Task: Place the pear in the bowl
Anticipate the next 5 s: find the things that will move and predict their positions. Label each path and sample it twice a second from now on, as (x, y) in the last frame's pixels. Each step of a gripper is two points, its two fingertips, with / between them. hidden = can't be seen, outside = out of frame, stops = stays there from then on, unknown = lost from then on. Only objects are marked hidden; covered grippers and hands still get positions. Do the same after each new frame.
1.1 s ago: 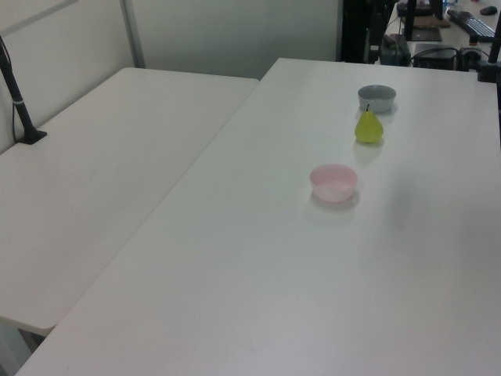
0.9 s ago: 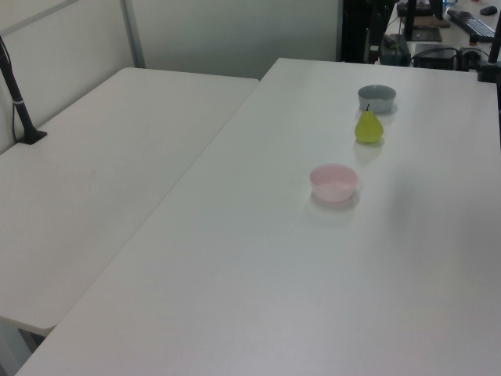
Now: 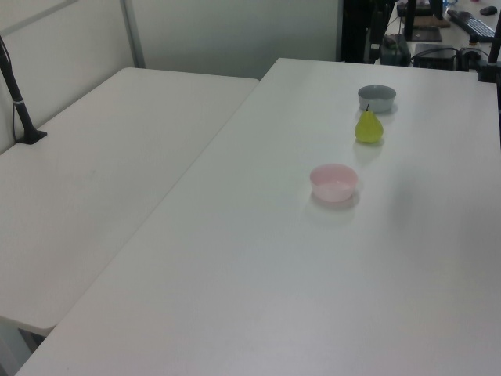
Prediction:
green pear: (369, 128) (369, 128) (369, 128) (369, 128) (369, 128) (369, 128) (369, 126) (370, 112) (377, 82) (382, 55) (376, 53)
gripper: (377, 45)/(373, 59) (379, 40)/(385, 55) (393, 44)/(397, 59) (384, 76)/(384, 91) (373, 100)/(373, 116) (369, 114)/(369, 130) (368, 122)/(368, 132) (368, 108)/(368, 118) (375, 77)/(375, 85) (381, 50)/(381, 57) (376, 48)/(374, 55)

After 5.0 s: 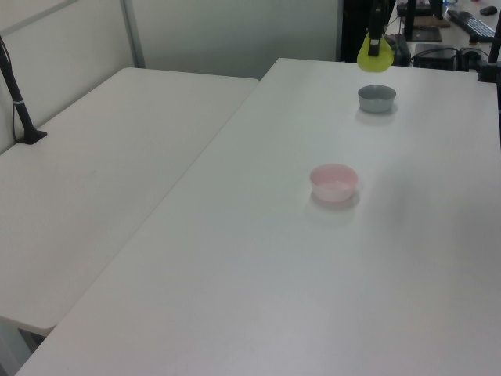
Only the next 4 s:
green pear: (375, 53) (359, 95) (342, 137) (334, 162) (333, 175) stops
gripper: (375, 49)/(373, 56) (362, 87)/(359, 95) (341, 135)/(337, 146) (333, 155)/(329, 167) (332, 166)/(328, 178) (331, 155)/(325, 173) (347, 110)/(339, 125) (379, 63)/(370, 74) (395, 42)/(384, 53)

